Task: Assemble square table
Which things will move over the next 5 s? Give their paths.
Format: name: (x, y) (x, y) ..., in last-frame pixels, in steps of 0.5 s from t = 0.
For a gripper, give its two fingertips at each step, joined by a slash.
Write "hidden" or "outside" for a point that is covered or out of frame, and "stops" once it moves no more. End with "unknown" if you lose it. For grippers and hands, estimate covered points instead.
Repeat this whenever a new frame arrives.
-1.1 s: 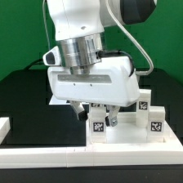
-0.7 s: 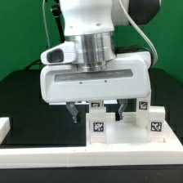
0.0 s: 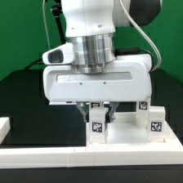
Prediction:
gripper: (92, 122)/(106, 122) (95, 120)/(102, 124) (100, 120)/(99, 125) (94, 118)/(110, 127) (86, 120)/(115, 124) (78, 123)/(111, 122) (88, 123)/(102, 123) (91, 121)/(99, 124) (94, 120)/(97, 125) (97, 119)/(91, 125) (99, 118)/(89, 127)

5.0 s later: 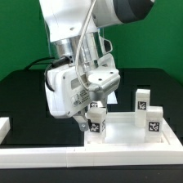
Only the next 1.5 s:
gripper: (99, 118)/(89, 127) (102, 116)/(87, 128) (103, 88)/(89, 96) (103, 89)/(90, 98)

